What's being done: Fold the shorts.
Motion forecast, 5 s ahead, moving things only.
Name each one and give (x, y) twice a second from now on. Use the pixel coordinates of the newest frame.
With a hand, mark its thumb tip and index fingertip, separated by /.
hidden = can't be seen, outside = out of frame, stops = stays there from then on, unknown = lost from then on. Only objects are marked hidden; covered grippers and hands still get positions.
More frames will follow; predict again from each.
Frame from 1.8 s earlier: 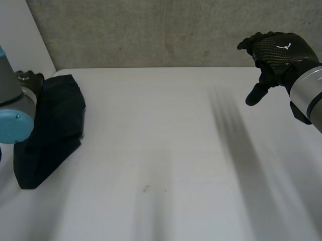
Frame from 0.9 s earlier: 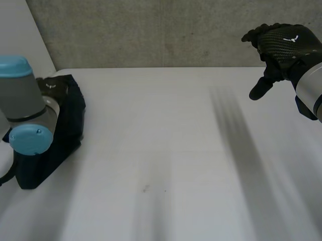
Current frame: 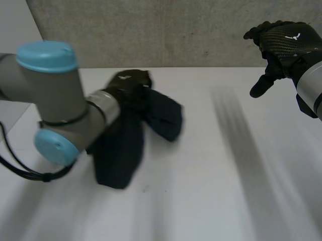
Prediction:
dark green shorts: (128, 132) (141, 141) (154, 151) (160, 146) (172, 76) (164, 144) (161, 171) (162, 168) (165, 162) (171, 105) (178, 121)
left gloved robot hand: (146, 105)/(150, 86) (130, 143)/(138, 115) (115, 180)/(126, 145) (134, 165)/(140, 143) (93, 40)/(100, 18) (110, 99)/(117, 79) (107, 176)/(120, 136) (109, 218)/(120, 181) (113, 203)/(120, 183) (61, 40)/(68, 30) (100, 57)/(104, 41)
right gloved robot hand: (253, 95)/(245, 38) (245, 134)/(227, 85) (236, 172)/(210, 133) (231, 154)/(217, 130) (282, 23)/(272, 3) (240, 88)/(226, 70) (227, 161)/(211, 129) (225, 189)/(214, 158) (227, 183)/(219, 159) (271, 58)/(255, 35) (236, 66)/(225, 39)

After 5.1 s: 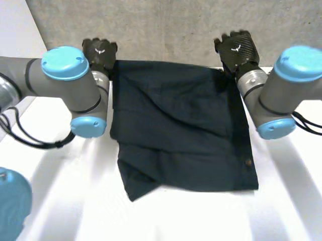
dark green shorts: (179, 128) (178, 140) (178, 140) (178, 137) (181, 133) (174, 155) (174, 155) (170, 149) (168, 146) (164, 133) (160, 133)
left gloved robot hand: (113, 70)/(116, 51) (110, 139)/(118, 93) (131, 210)/(139, 167) (133, 184)/(139, 149) (109, 147)/(115, 129) (95, 160)/(102, 142) (99, 158)/(106, 141) (100, 163)/(107, 146) (101, 166)/(109, 149) (91, 139)/(99, 123) (81, 118)/(91, 102)
right gloved robot hand: (225, 74)/(216, 46) (238, 142)/(226, 95) (246, 175)/(234, 147) (249, 171)/(237, 146) (256, 148)/(245, 127) (258, 141)/(250, 129) (241, 171)/(228, 134) (230, 185)/(216, 151) (223, 181)/(211, 155) (236, 138)/(223, 118) (250, 109)/(236, 94)

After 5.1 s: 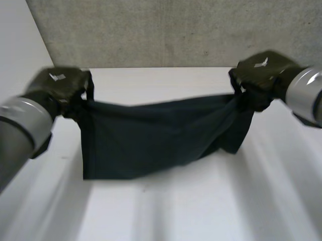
dark green shorts: (160, 135) (166, 45) (162, 98) (162, 145) (162, 156) (176, 141) (179, 138) (179, 139) (188, 141) (198, 143) (198, 147)
left gloved robot hand: (80, 116)/(91, 101) (68, 0)/(76, 0) (96, 113)/(99, 98) (80, 190)/(87, 169) (87, 148)/(93, 131) (112, 110)/(116, 93) (119, 103)/(123, 69) (113, 139)/(117, 91) (110, 146)/(114, 97) (109, 144)/(111, 96) (120, 141)/(123, 94)
right gloved robot hand: (251, 108)/(237, 93) (262, 0)/(251, 0) (225, 106)/(215, 88) (237, 183)/(221, 162) (241, 171)/(223, 149) (240, 126)/(230, 107) (246, 122)/(234, 87) (234, 167)/(223, 134) (227, 163)/(214, 136) (223, 144)/(206, 122) (217, 133)/(199, 109)

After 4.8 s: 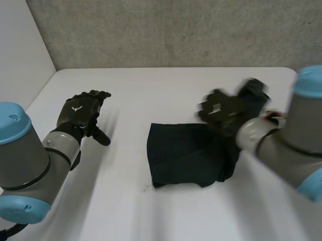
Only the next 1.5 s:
dark green shorts: (204, 145) (190, 150) (178, 154) (176, 155)
left gloved robot hand: (108, 143)/(110, 95) (139, 138)/(144, 92) (159, 139)/(166, 97) (142, 163)/(145, 128)
right gloved robot hand: (220, 133)/(201, 113) (211, 133)/(195, 102) (202, 139)/(189, 99) (197, 159)/(187, 124)

